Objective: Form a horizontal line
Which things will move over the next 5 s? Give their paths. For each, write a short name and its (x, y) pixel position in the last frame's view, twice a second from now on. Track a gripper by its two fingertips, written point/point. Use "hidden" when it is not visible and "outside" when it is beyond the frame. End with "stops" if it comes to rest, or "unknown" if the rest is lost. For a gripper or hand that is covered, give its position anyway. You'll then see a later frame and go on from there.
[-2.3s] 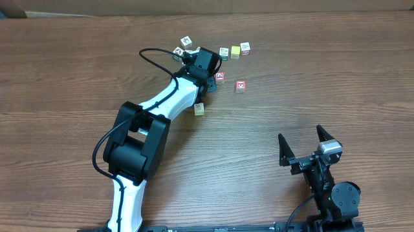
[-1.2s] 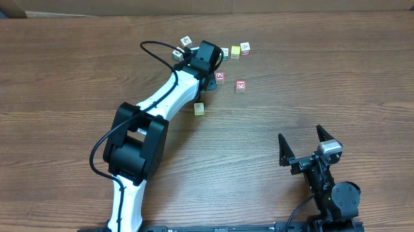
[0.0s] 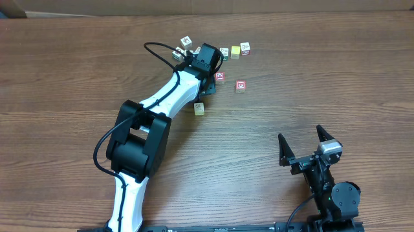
robot's left gripper: (193, 87)/(202, 85) (194, 85)/(202, 84) (193, 84)/(204, 83) (195, 83)/(203, 82) (195, 84)/(203, 83) (206, 90)/(215, 89) (211, 89)/(221, 88) (212, 88)/(226, 88) (214, 87)/(226, 87) (214, 90)/(226, 90) (216, 90)/(225, 90)

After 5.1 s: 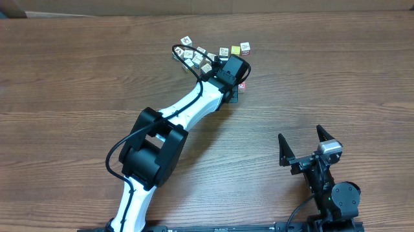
robot's left gripper: (217, 91)/(225, 91) (215, 93)/(223, 93) (212, 98)/(219, 98) (210, 100)/(218, 100) (207, 97)/(216, 96) (213, 91)/(216, 90) (213, 95)/(214, 95) (218, 89)/(220, 89) (221, 97)/(221, 97) (220, 102)/(220, 102) (220, 101)/(220, 101)

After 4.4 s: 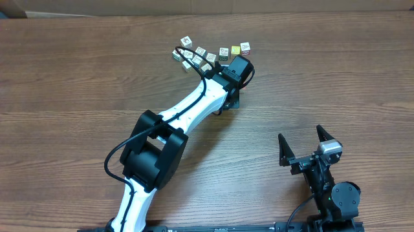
robot's left gripper: (220, 101)/(220, 101) (220, 101)/(220, 101) (218, 102)/(218, 102) (217, 101)/(217, 101) (218, 92)/(218, 92) (213, 93)/(213, 93) (211, 96)/(211, 96) (210, 98)/(210, 98) (211, 99)/(211, 99) (211, 98)/(212, 98) (206, 93)/(206, 93)

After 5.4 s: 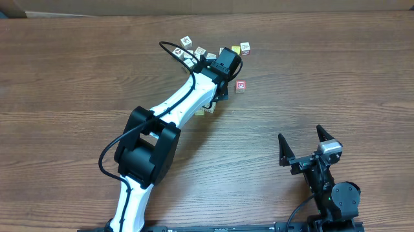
robot's left gripper: (207, 93)/(207, 93) (207, 97)/(207, 97) (210, 91)/(210, 91) (209, 93)/(209, 93) (211, 94)/(211, 94) (212, 94)/(212, 94) (211, 96)/(211, 96) (210, 97)/(210, 97) (210, 98)/(210, 98) (211, 91)/(211, 91) (225, 99)/(225, 99)

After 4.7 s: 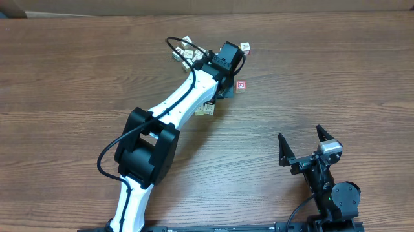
robot's left gripper: (218, 91)/(218, 91) (224, 101)/(224, 101) (223, 103)/(223, 103) (223, 102)/(223, 102) (221, 103)/(222, 103) (221, 104)/(221, 104) (217, 103)/(217, 103) (216, 103)/(216, 103) (216, 104)/(217, 104) (218, 105)/(219, 105) (220, 103)/(220, 103)

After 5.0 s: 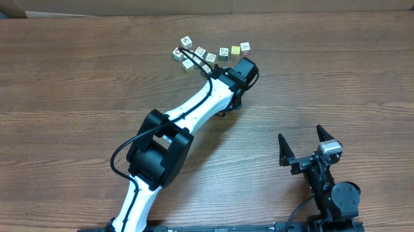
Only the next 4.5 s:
robot's left gripper: (220, 103)/(220, 103) (219, 105)/(219, 105) (213, 103)/(213, 103) (218, 103)/(218, 103) (206, 94)/(220, 93) (181, 102)/(204, 99) (187, 104)/(209, 101) (186, 102)/(213, 103) (188, 107)/(209, 107) (189, 106)/(210, 106)

